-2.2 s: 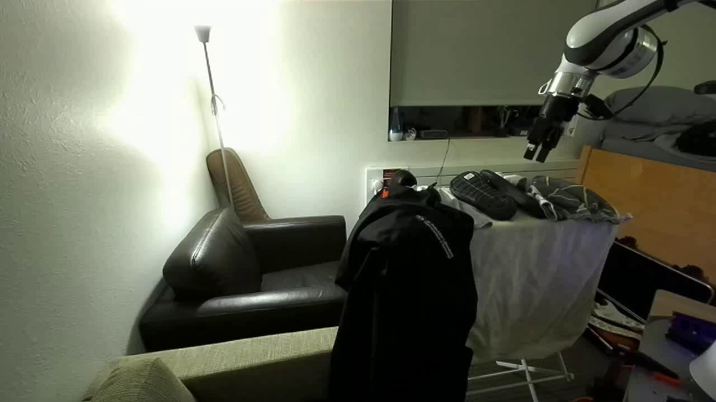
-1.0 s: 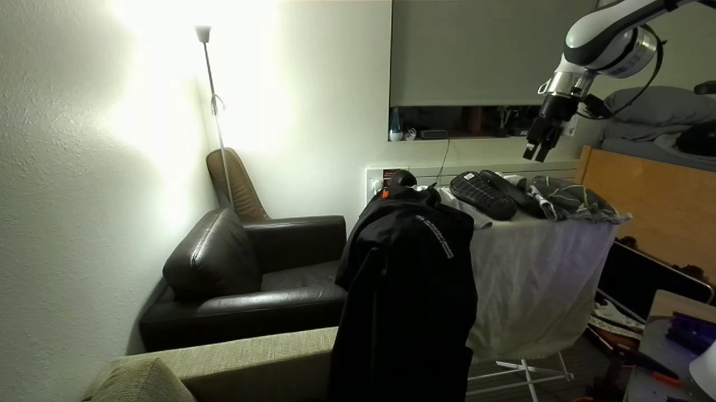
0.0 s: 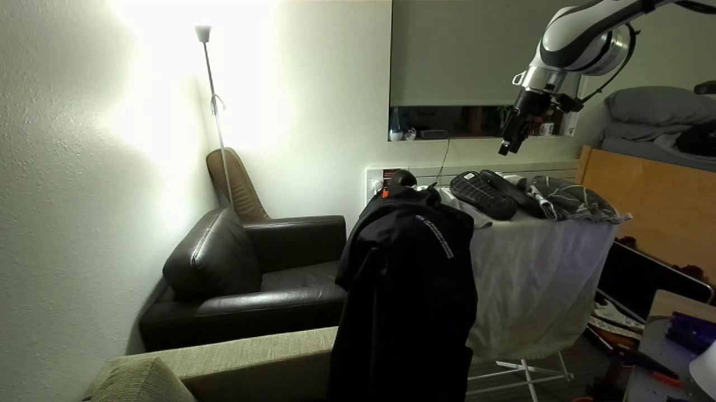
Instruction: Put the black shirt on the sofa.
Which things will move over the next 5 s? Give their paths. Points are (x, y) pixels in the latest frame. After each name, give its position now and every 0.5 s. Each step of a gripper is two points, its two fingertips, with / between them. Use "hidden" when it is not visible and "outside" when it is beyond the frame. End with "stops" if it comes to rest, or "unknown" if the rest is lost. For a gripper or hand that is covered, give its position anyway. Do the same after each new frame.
gripper: (512, 153)/(502, 155) (488, 144)/(480, 148) (474, 148)/(470, 152) (465, 155)/(464, 158) (455, 168)/(456, 174) (450, 173)/(451, 181) (448, 174)/(446, 183) (448, 176)/(443, 184) (447, 179)/(443, 186) (443, 197)/(436, 204) (440, 201)/(429, 208)

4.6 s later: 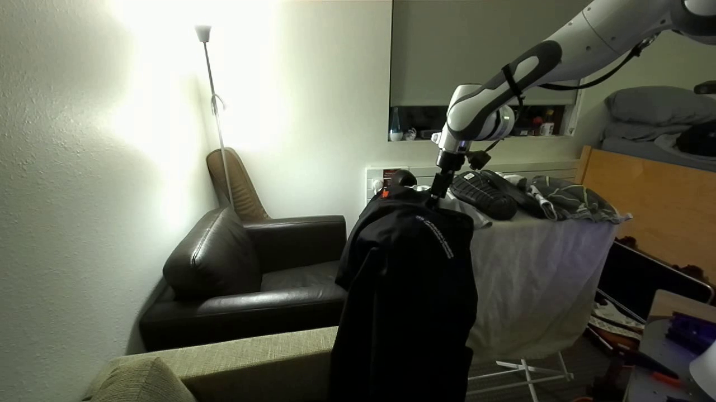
gripper: (441, 198)/(433, 205) (440, 202)/(430, 209) (442, 202)/(430, 208) (439, 196)/(426, 202) (437, 198)/(425, 204) (439, 204)/(427, 210) (439, 215)/(433, 218) (435, 218)/(434, 218) (435, 209)/(434, 210) (430, 201)/(430, 202) (425, 203)/(424, 204)

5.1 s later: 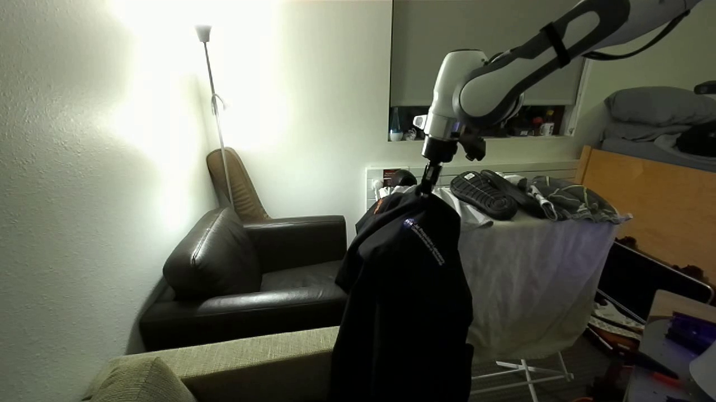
black shirt: (403, 303) (403, 308) (405, 314) (407, 319) (408, 325) (408, 333) (405, 335) (399, 336) (398, 338) (396, 340) (383, 346)
gripper: (424, 204)/(423, 205) (416, 212)/(415, 213) (419, 226)/(419, 227) (420, 237)/(421, 238) (415, 247)/(417, 249) (407, 258)/(409, 260) (396, 257)/(398, 259) (385, 261)/(387, 264) (385, 264)/(387, 266) (383, 269)/(385, 271) (349, 284)/(352, 286)

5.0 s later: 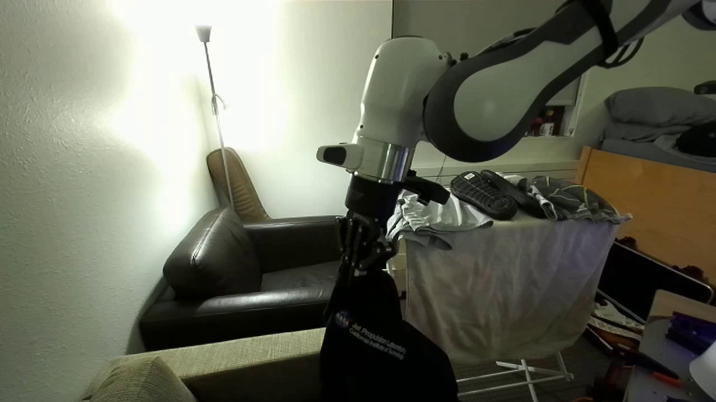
black shirt: (383, 346) (345, 351) (304, 357) (273, 364) (252, 368) (231, 371) (217, 374) (213, 378) (280, 379) (293, 379) (293, 379)
gripper: (349, 284)/(352, 286) (296, 296)/(298, 298) (233, 320)/(235, 324) (186, 334)/(188, 338) (144, 320)/(145, 324) (102, 338)/(103, 343) (115, 349)/(117, 354) (116, 349)/(119, 356) (139, 305)/(148, 337) (176, 255)/(185, 299) (216, 248)/(220, 290)

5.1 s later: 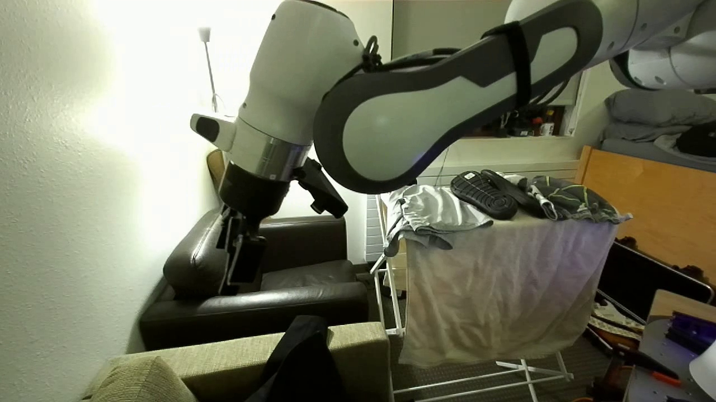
gripper: (223, 249)/(227, 291) (276, 256)/(281, 297) (307, 258)/(313, 301) (330, 247)/(335, 289) (330, 248)/(335, 290) (351, 257)/(347, 299) (381, 248)/(375, 287) (406, 228)/(397, 261) (424, 208)/(412, 235) (443, 199)/(427, 220) (450, 188)/(431, 205)

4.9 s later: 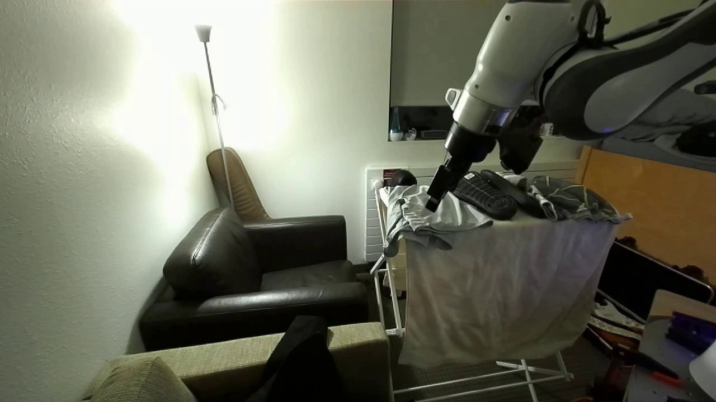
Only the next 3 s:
gripper: (448, 191)/(431, 209) (454, 185)/(432, 198) (452, 181)/(427, 189) (448, 169)/(421, 175) (450, 159)/(423, 164) (452, 149)/(423, 153) (452, 146)/(424, 149)

